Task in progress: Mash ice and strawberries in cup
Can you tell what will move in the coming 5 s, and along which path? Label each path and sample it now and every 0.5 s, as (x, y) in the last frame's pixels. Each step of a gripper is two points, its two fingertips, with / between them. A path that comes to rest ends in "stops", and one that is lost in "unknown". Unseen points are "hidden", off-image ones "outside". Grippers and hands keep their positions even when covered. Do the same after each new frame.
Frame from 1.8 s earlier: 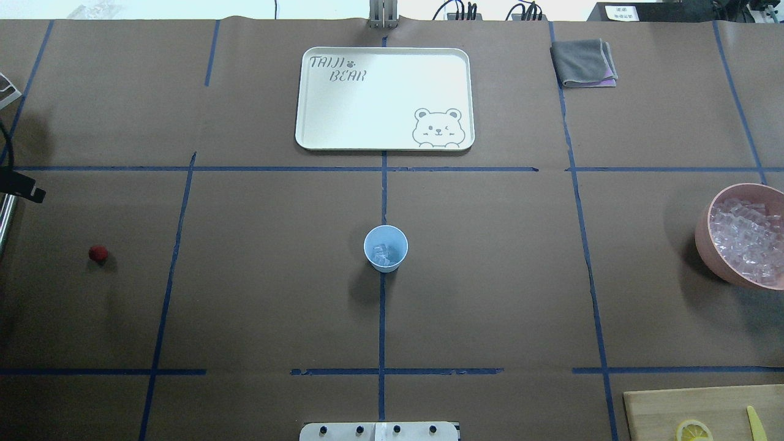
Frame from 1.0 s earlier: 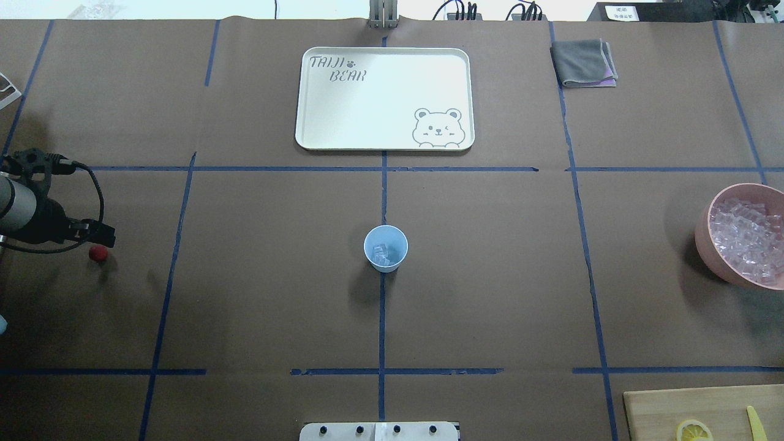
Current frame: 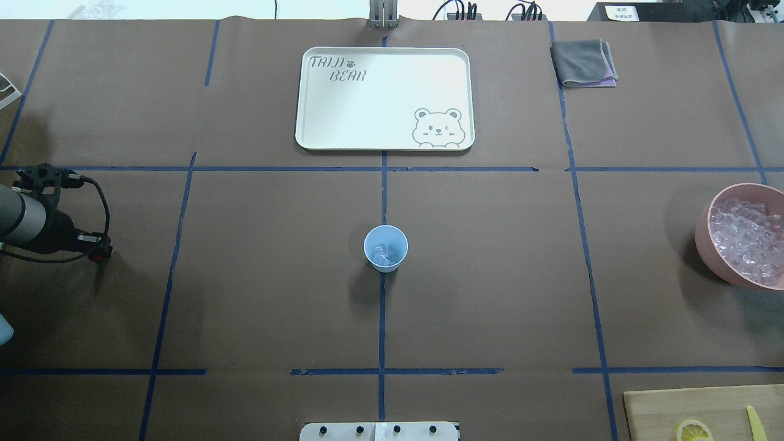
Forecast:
red strawberry: (98, 254) (121, 239) (187, 213) (282, 225) (342, 238) (374, 245) stops
robot's left gripper: (97, 250)/(115, 251) (110, 243)/(125, 244) (175, 205)/(191, 207) (270, 222)/(288, 221) (348, 239)/(365, 237) (369, 241)/(387, 239) (353, 244)/(403, 238) (298, 230)/(348, 231) (165, 180)/(213, 191) (5, 177)/(54, 188) outside/(19, 211)

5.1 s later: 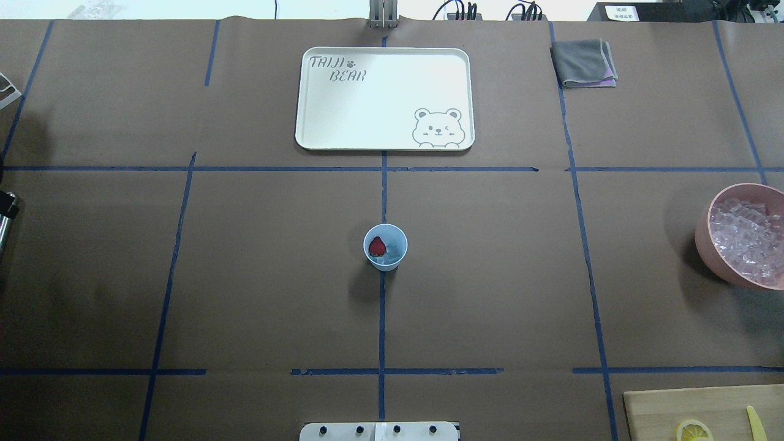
steel muddler with black tip: (2, 229) (2, 229) (2, 229) (2, 229) (2, 229) (2, 229) (4, 231) (10, 229) (50, 189) (119, 146) (200, 102)
robot's left gripper: outside/(19, 213) outside/(18, 220) outside/(20, 221) outside/(21, 221) outside/(24, 222) outside/(30, 224) (4, 226)/(25, 227) (9, 225)/(25, 226) (47, 188)/(59, 190) (118, 111)/(127, 118) (190, 46)/(197, 57)

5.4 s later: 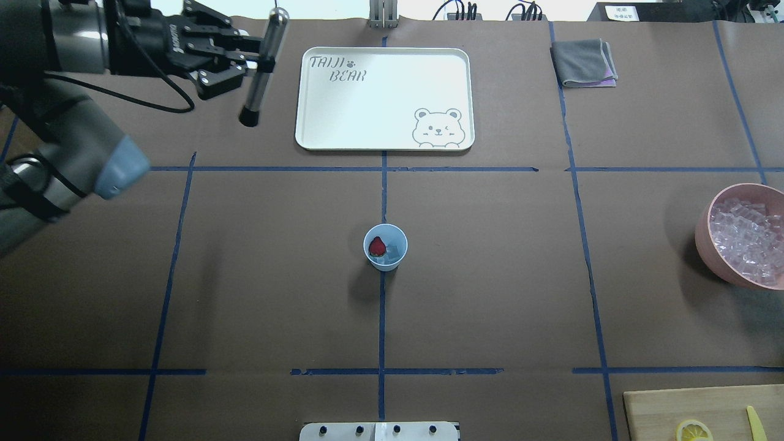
steel muddler with black tip: (263, 67) (356, 144) (381, 174) (386, 206) (390, 232) (388, 216) (386, 200) (384, 184) (376, 176) (364, 170) (253, 150)
robot's left gripper: (265, 46)/(269, 61) (363, 129)/(367, 146) (388, 165)/(393, 182) (396, 201)/(401, 218) (395, 221)/(400, 237) (399, 225)/(404, 241) (400, 204)/(406, 220) (389, 166)/(396, 181) (389, 156)/(398, 169) (358, 147)/(368, 158) (266, 128)/(278, 137)

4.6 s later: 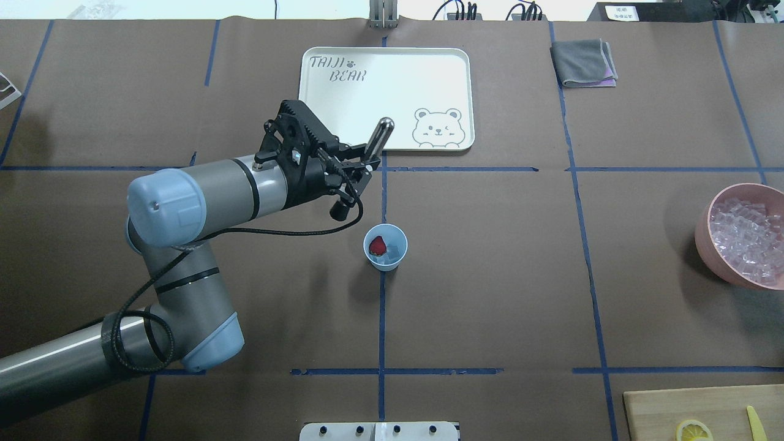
steel muddler with black tip: (363, 169) (238, 152) (116, 167) (55, 186) (1, 204) (1, 210) (0, 215) (0, 221) (1, 226) stops
robot's left gripper: (351, 145)/(362, 156) (252, 127)/(264, 136) (130, 143)/(144, 149) (31, 176)/(47, 179) outside/(14, 207) outside/(9, 219) outside/(6, 226) outside/(10, 228) outside/(26, 230) outside/(9, 219) outside

